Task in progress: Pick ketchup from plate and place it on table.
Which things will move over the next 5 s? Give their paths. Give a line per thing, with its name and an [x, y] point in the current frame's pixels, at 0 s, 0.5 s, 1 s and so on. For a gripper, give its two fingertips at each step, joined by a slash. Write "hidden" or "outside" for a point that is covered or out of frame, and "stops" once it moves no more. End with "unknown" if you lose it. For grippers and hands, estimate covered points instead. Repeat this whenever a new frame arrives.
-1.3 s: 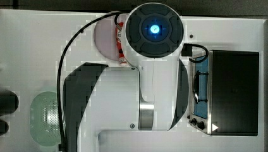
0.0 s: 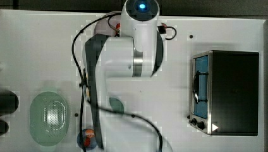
red ketchup bottle: [122, 42] [122, 42] [122, 42] [122, 42] hidden hidden [119, 37] hidden hidden [147, 68] [145, 75]
gripper: [141, 60]/[122, 49] [139, 53]/[120, 48] [136, 37]/[118, 34] [131, 43]/[114, 41] [130, 45]/[115, 43] [125, 40]/[113, 39] [130, 42]/[118, 40] [134, 30]/[119, 26] [152, 52]/[136, 47] [153, 84]/[139, 78] [148, 96]/[132, 90]

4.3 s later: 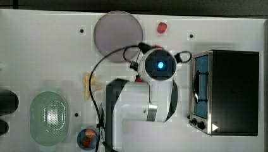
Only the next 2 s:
red ketchup bottle: [148, 65] [146, 73] [144, 80] [142, 87] [140, 95]
gripper: [155, 75]/[140, 69] [148, 93]/[136, 88] [149, 96]/[133, 90] [157, 81]/[138, 69] [163, 88]/[141, 65]

